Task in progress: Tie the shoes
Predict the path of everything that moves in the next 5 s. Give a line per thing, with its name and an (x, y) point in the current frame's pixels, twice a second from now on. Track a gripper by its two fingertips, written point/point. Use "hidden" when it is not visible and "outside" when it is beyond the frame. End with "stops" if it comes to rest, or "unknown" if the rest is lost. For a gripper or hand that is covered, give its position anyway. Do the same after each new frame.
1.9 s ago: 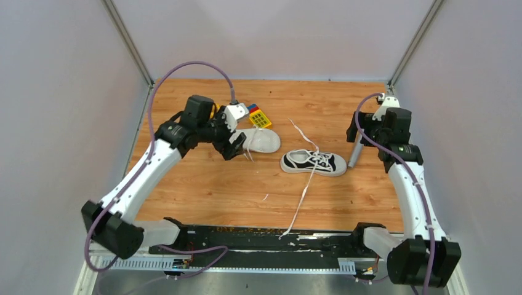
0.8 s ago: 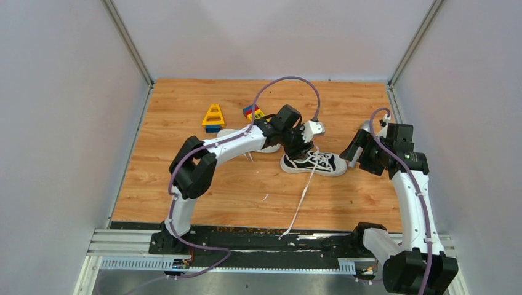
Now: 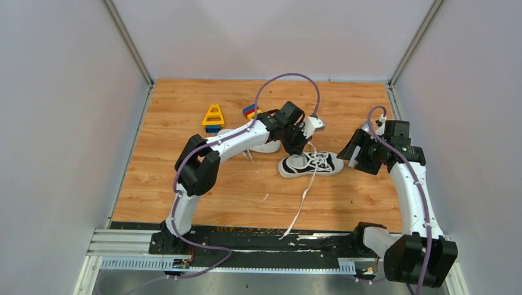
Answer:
black sneaker with white laces: (311, 165) (282, 186) (280, 189) (278, 191) (280, 190) stops
robot's left gripper: (301, 153)/(301, 153) (274, 178)/(274, 178) (263, 185)/(271, 186) (267, 203)/(274, 209) (255, 148)/(266, 155) (257, 162)/(263, 165) (267, 157)/(274, 161) (275, 155)/(275, 156) (272, 144)/(272, 144) (258, 158)/(258, 158) (259, 161)/(259, 161)
robot's right gripper: (338, 157)/(354, 166) (309, 165)/(326, 175) (290, 173)/(307, 184) (276, 148)/(291, 158) (304, 130)/(319, 131) (312, 134)/(323, 133) (320, 141)/(332, 139) (323, 142)/(335, 141) (314, 177)/(321, 166) (303, 224)/(299, 215) (297, 225)/(293, 218)

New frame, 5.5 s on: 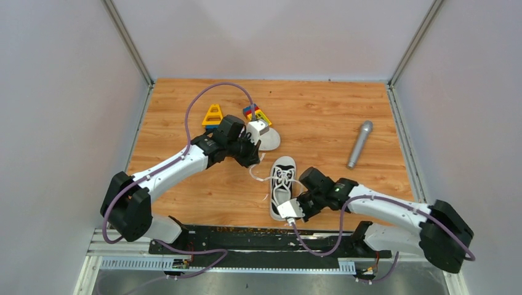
robot's left gripper: (260, 162)/(260, 162) (266, 146)/(266, 146) (268, 133)/(268, 133) (267, 130)/(267, 130) (278, 146)/(278, 146) (284, 147)/(284, 147) (284, 156)/(284, 156) stops
robot's right gripper: (297, 212)/(296, 211) (298, 173)/(298, 173) (300, 129)/(300, 129) (298, 126)/(299, 126) (292, 129)/(292, 128) (279, 129)/(279, 129) (271, 132)/(271, 131) (272, 128)/(272, 128) (278, 122)/(278, 122) stops

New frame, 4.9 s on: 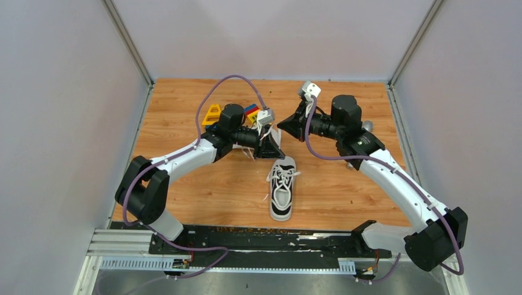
robot's left gripper: (285, 157)/(285, 157) (280, 154)/(280, 162) (274, 156)/(276, 166) (277, 164)/(278, 169) (281, 168)/(281, 168) (284, 157)/(284, 157) (285, 159)/(285, 159) (285, 156)/(285, 156) (285, 156)/(285, 156) (286, 155)/(286, 155) (284, 152)/(284, 152)
robot's right gripper: (278, 124)/(278, 124) (283, 125)/(283, 125) (284, 129)/(284, 129) (286, 126)/(286, 126) (287, 127)/(288, 127) (286, 125)/(286, 125) (284, 124)/(285, 124) (283, 124)/(284, 123) (283, 123)/(283, 123) (282, 122)/(282, 122) (302, 127)/(308, 120)

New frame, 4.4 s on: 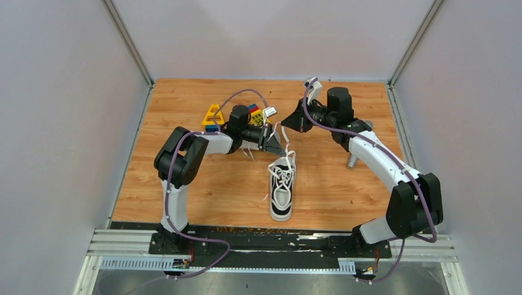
robot's right gripper: (282, 122)/(282, 122) (300, 124)/(307, 117) (296, 158)/(297, 150) (289, 159)/(290, 153) (285, 156)/(287, 149) (284, 157)/(286, 149) (282, 152)/(283, 152) (287, 156)/(288, 155) (278, 139)/(278, 139) stops

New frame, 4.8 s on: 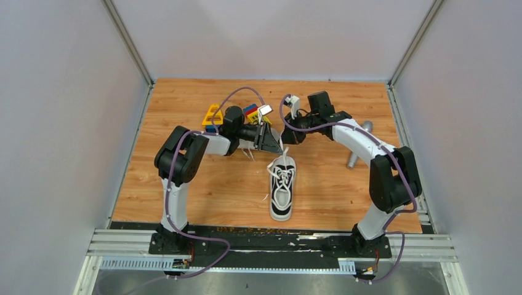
robot's right gripper: (279, 142)/(279, 142) (279, 142)/(280, 142) (299, 147)/(301, 142) (290, 154)/(291, 147) (286, 153)/(287, 146) (286, 157)/(287, 150) (282, 154)/(283, 148) (280, 157)/(282, 149) (281, 153)/(281, 153) (286, 153)/(286, 152) (287, 157)/(287, 156)

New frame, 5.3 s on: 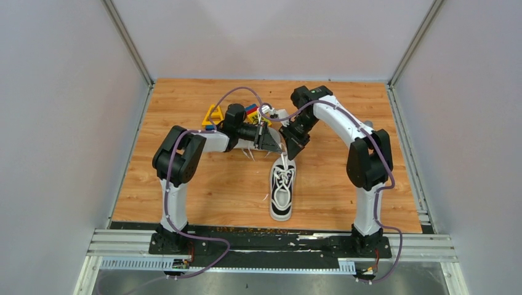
robot's left gripper: (281, 151)/(281, 151) (282, 150)/(282, 150) (281, 152)/(281, 152) (278, 153)/(278, 153) stops
robot's right gripper: (291, 159)/(291, 158) (291, 158)/(291, 157) (289, 158)/(289, 158) (285, 158)/(285, 159) (290, 148)/(292, 153) (293, 156)/(298, 156) (287, 160)/(292, 159) (283, 160)/(286, 160) (281, 162)/(284, 162) (283, 164)/(284, 164) (286, 161)/(286, 161)

